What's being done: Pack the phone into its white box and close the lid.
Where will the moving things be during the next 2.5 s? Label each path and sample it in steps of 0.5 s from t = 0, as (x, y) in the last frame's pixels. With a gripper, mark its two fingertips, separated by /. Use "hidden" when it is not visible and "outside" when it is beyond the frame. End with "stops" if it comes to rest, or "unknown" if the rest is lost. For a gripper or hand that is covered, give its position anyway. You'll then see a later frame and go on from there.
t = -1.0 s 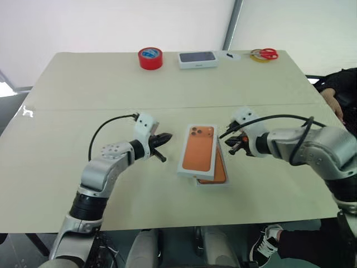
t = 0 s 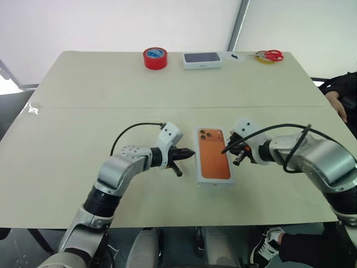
left gripper: (195, 152)/(180, 175) (197, 154)/(182, 176) (193, 153)/(179, 175) (184, 146)/(172, 168) (163, 136)/(155, 160) (142, 127)/(138, 153)
right gripper: (227, 149)/(235, 164) (229, 150)/(237, 166) (229, 150)/(238, 165) (241, 146)/(253, 161) (242, 133)/(255, 150) (243, 121)/(257, 139)

